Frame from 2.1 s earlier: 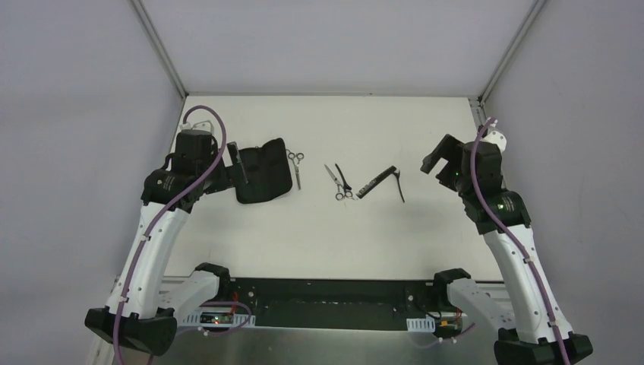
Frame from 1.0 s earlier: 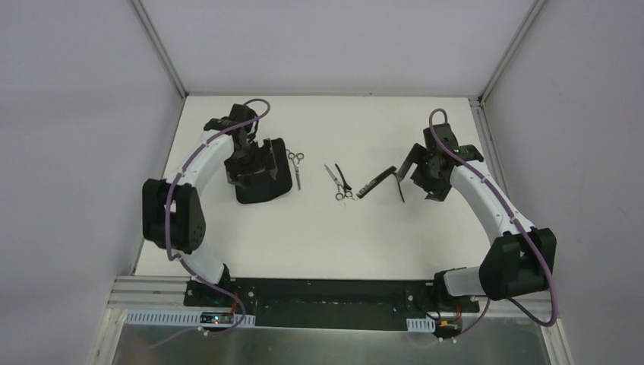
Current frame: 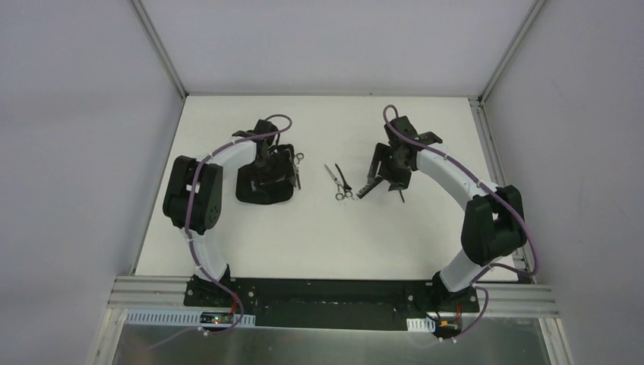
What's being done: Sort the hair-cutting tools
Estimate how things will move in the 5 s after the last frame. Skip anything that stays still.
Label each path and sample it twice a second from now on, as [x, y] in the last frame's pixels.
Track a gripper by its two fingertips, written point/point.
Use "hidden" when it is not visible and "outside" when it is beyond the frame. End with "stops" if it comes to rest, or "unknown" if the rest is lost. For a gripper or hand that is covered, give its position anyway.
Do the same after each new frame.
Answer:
black zippered tool case: [266, 174] [265, 202] [270, 227] stops
black hair clip: [343, 178] [343, 178] [343, 178] hidden [338, 176] [325, 181] [323, 182] [316, 184] stops
robot's left gripper: [266, 197]/[292, 190] [264, 230]/[292, 223] [269, 251]/[299, 245] [277, 225]/[306, 218] [287, 187]/[312, 176] [310, 175]/[326, 163] [323, 166]/[324, 165] [315, 166]/[316, 165] [315, 166]/[316, 165] [313, 169]/[316, 167] [263, 178]/[281, 168]
robot's right gripper: [369, 182]/[389, 188] [348, 176]/[361, 177] [346, 185]/[355, 186] [352, 187]/[354, 187] [340, 186]/[342, 186] [325, 187]/[328, 187] [319, 186]/[334, 184] [330, 206]/[340, 194] [319, 201]/[324, 191] [320, 197]/[320, 197] [326, 204]/[326, 204]

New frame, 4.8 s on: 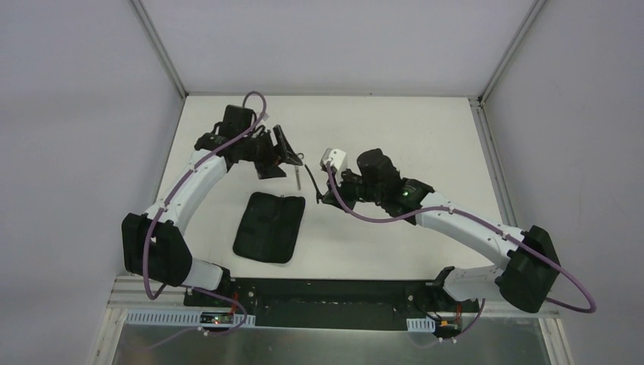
black zippered tool case: [270, 228] [270, 228] [271, 229] [273, 229] [279, 229] [281, 227] [284, 225] stops
robot's left gripper: [286, 173]/[302, 162] [240, 202]/[260, 194] [240, 214]/[256, 209] [245, 220]/[250, 218] [248, 220]/[249, 219] [249, 219]/[250, 218] [251, 222]/[252, 221] [252, 225]/[253, 224] [253, 228]/[254, 227] [256, 230]/[257, 230] [257, 234]/[258, 234]
robot's right gripper: [322, 200]/[322, 200] [329, 210]/[329, 210] [309, 227]/[309, 227] [304, 236]/[304, 236] [314, 243]/[314, 243] [311, 251]/[311, 251] [309, 244]/[309, 244] [310, 237]/[310, 237] [309, 232]/[309, 232] [314, 225]/[314, 225] [310, 221]/[310, 221]

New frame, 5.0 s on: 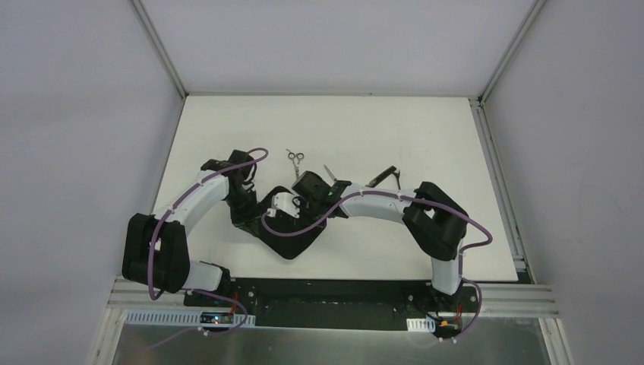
black hair clip: [399, 187] [399, 187] [399, 187] [399, 187] [399, 187] [399, 187] [392, 185] [357, 177] [321, 169] [307, 169] [303, 166]
robot's left gripper: [257, 234]/[258, 234] [257, 234]/[258, 234] [256, 236]/[257, 235] [252, 236]/[257, 234] [236, 231]/[265, 219] [233, 221]/[262, 208] [236, 213]/[265, 202] [256, 186]/[282, 177] [284, 161]/[304, 153] [312, 150]/[316, 148] [313, 152]/[318, 148]
robot's right gripper: [310, 221]/[310, 221] [307, 216]/[307, 216] [303, 218]/[304, 215] [311, 223]/[319, 206] [366, 173]/[386, 167] [395, 185]/[407, 187] [399, 191]/[399, 191] [357, 175]/[357, 175] [316, 171]/[316, 171] [306, 171]/[306, 171] [302, 165]/[302, 165]

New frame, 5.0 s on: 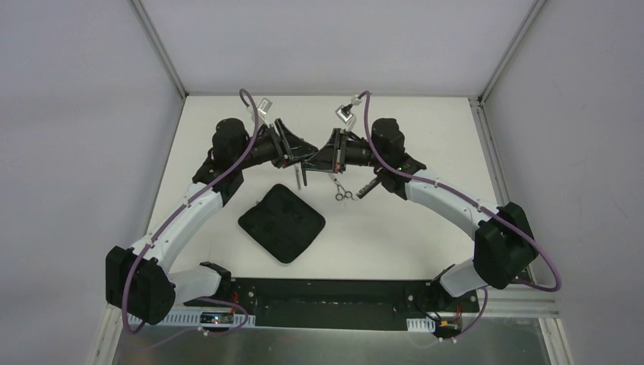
black hair clip: [303, 165] [303, 160] [288, 163] [289, 174] [291, 167] [324, 138] [314, 149] [309, 161] [305, 168] stops
robot's left gripper: [313, 152]/[318, 148] [312, 149]/[313, 148] [293, 155]/[294, 153] [288, 159]/[290, 156] [287, 158]/[290, 155] [275, 153]/[292, 145] [277, 150]/[293, 159] [285, 155]/[292, 174] [289, 160]/[292, 171] [285, 157]/[288, 168] [288, 162]/[289, 166]
robot's right gripper: [302, 165]/[302, 165] [303, 163]/[303, 163] [296, 180]/[304, 177] [287, 188]/[298, 182] [291, 178]/[292, 178] [325, 159]/[326, 159] [322, 169]/[322, 169] [319, 183]/[319, 183] [317, 188]/[317, 188] stops

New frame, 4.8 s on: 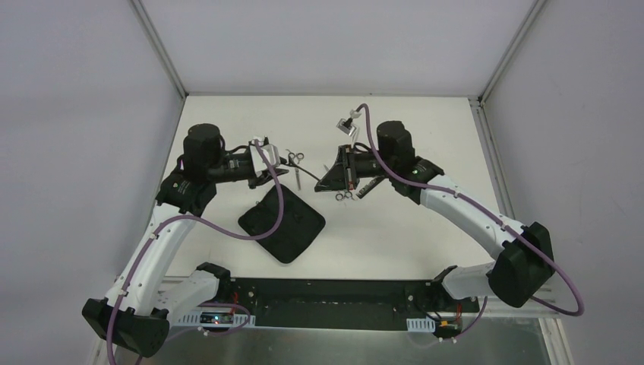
black zippered tool case: [282, 223] [282, 223] [282, 223] [282, 223] [282, 223] [283, 221] [296, 230] [331, 226] [331, 225] [330, 224] [327, 221]
black hair clip: [289, 210] [289, 210] [289, 210] [289, 210] [289, 210] [291, 209] [298, 215] [328, 211] stops
black hair clip: [302, 169] [301, 169] [297, 164] [278, 161] [255, 163] [254, 165] [263, 169] [282, 203] hidden hidden hidden
robot's left gripper: [287, 160]/[289, 168] [288, 162]/[289, 168] [287, 167]/[288, 169] [258, 166]/[259, 167] [241, 173]/[242, 174] [241, 175]/[242, 176] [248, 179]/[249, 180] [275, 205]/[275, 206] [280, 215]/[281, 216] [288, 214]/[288, 215] [294, 211]/[295, 212]
robot's right gripper: [315, 188]/[315, 188] [315, 188]/[315, 188] [312, 183]/[314, 183] [320, 191]/[329, 192] [312, 217]/[324, 218] [317, 228]/[326, 228] [338, 223]/[338, 223] [365, 208]/[365, 208] stops

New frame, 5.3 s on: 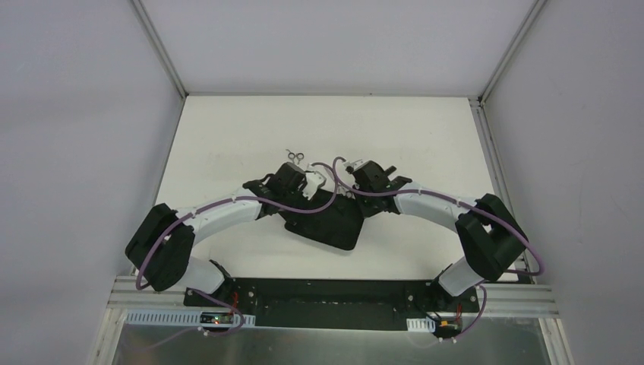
robot's left gripper: [300, 216]/[301, 217] [311, 229]/[311, 230] [300, 215]/[301, 217] [297, 206]/[299, 210] [305, 209]/[305, 210] [304, 210]/[308, 217] [299, 200]/[310, 212] [283, 202]/[301, 206] [276, 218]/[289, 217] [282, 225]/[288, 223] [286, 221]/[290, 220]
robot's right gripper: [363, 211]/[363, 211] [369, 210]/[369, 210] [365, 209]/[365, 209] [363, 210]/[363, 210] [360, 213]/[360, 213] [358, 211]/[358, 211] [357, 210]/[358, 209] [349, 202]/[356, 195] [315, 209]/[320, 202] [307, 213]/[310, 207] [307, 213]/[308, 209]

